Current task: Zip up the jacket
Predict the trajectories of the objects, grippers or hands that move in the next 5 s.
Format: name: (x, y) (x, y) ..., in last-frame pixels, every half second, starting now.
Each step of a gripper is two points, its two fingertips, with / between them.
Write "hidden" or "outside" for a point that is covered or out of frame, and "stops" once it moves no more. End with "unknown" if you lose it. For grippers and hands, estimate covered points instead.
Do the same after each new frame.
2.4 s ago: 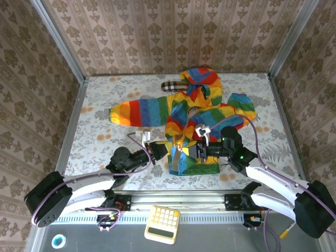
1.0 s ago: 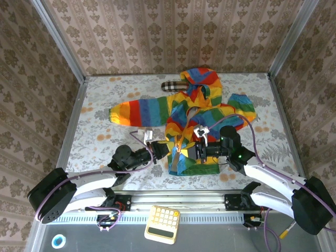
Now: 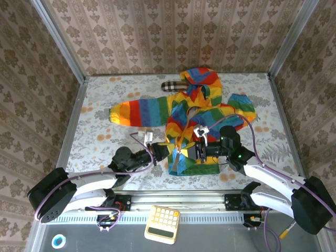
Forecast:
robot's left gripper: (174, 145)/(174, 145) (174, 146)/(174, 146) (174, 145)/(174, 145) (173, 145)/(173, 145) (173, 145)/(173, 145) (172, 145)/(172, 145) (172, 147)/(172, 147) (171, 150)/(171, 150) (171, 151)/(171, 151) (167, 154)/(171, 155) (164, 155)/(168, 156)

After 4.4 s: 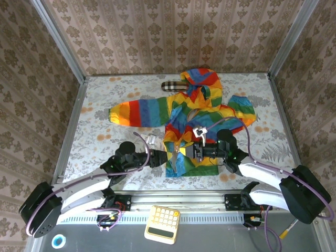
robot's left gripper: (169, 154)/(171, 155) (162, 153)/(167, 154) (166, 152)/(170, 153) (169, 150)/(171, 150) (169, 150)/(169, 150) (167, 155)/(167, 155) (161, 162)/(161, 162) (159, 164)/(159, 164) stops
robot's right gripper: (180, 149)/(180, 149) (180, 148)/(180, 148) (179, 149)/(179, 149) (178, 150)/(178, 150) (177, 150)/(177, 150) (177, 151)/(181, 147) (179, 153)/(185, 147) (170, 164)/(172, 160) (162, 170)/(164, 164) (161, 169)/(163, 164) (162, 165)/(163, 163)

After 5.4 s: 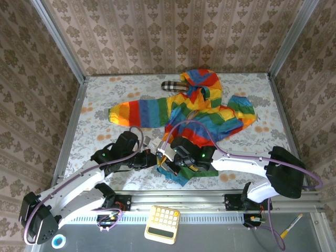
robot's left gripper: (158, 162)/(158, 162) (156, 164)/(156, 164) (156, 165)/(156, 165) (157, 166)/(157, 166) (157, 166)/(157, 166) (157, 166)/(157, 166) (156, 167)/(156, 167) (154, 167)/(154, 167) (151, 169)/(151, 169) (150, 171)/(150, 171) (149, 172)/(149, 172)
robot's right gripper: (162, 164)/(162, 164) (165, 159)/(165, 159) (167, 163)/(168, 162) (163, 170)/(164, 165) (161, 167)/(162, 166) (162, 164)/(162, 164) (165, 159)/(165, 159) (166, 155)/(166, 155) (171, 148)/(171, 148) (174, 141)/(174, 141) (177, 136)/(177, 136)

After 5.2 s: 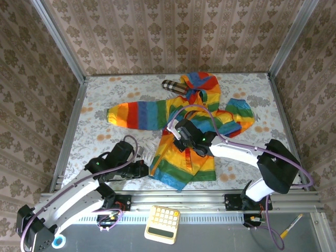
robot's left gripper: (149, 173)/(149, 173) (149, 174)/(149, 174) (149, 174)/(149, 174) (148, 175)/(148, 175) (148, 175)/(148, 175) (148, 177)/(148, 177) (149, 176)/(149, 176) (149, 170)/(150, 170) (137, 157)/(145, 156) (110, 138)/(129, 135) (100, 135)/(120, 135)
robot's right gripper: (177, 136)/(177, 136) (178, 131)/(178, 131) (184, 122)/(184, 122) (190, 111)/(190, 111) (197, 102)/(197, 102) (201, 94)/(201, 94) (201, 91)/(201, 91) (206, 89)/(206, 89) (212, 87)/(222, 83) (220, 102)/(241, 98) (224, 127)/(244, 126)

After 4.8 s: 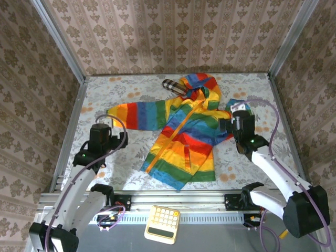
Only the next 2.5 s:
robot's left gripper: (102, 136)/(122, 135) (102, 135)/(122, 136) (97, 129)/(116, 128) (101, 122)/(120, 122) (102, 118)/(120, 118) (102, 118)/(120, 118)
robot's right gripper: (224, 118)/(245, 116) (225, 125)/(245, 125) (224, 123)/(243, 123) (225, 116)/(243, 116) stops

